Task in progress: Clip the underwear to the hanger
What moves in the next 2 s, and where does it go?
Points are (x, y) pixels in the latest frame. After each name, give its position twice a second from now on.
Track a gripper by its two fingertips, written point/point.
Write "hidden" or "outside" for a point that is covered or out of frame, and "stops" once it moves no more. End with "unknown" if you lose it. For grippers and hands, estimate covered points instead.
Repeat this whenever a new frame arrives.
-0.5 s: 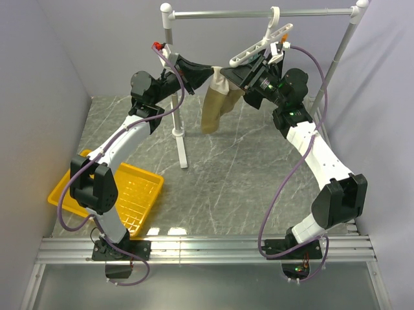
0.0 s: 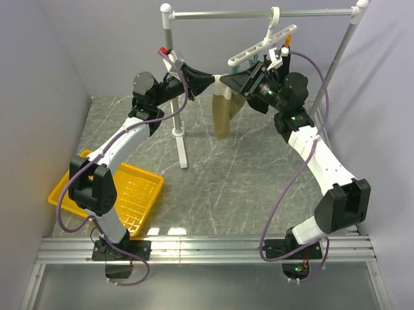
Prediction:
beige underwear with white waistband: (227, 103) (238, 105) (244, 105) (239, 103) (239, 103)
robot's left gripper: (216, 77)/(216, 78) (209, 84)/(215, 95) (195, 92)/(206, 112) (167, 111)/(186, 121) (146, 153)/(167, 158)
robot's right gripper: (220, 78)/(226, 81) (228, 95)/(239, 94) (256, 97)/(271, 96) (272, 121)/(292, 119) (267, 160)/(285, 157)

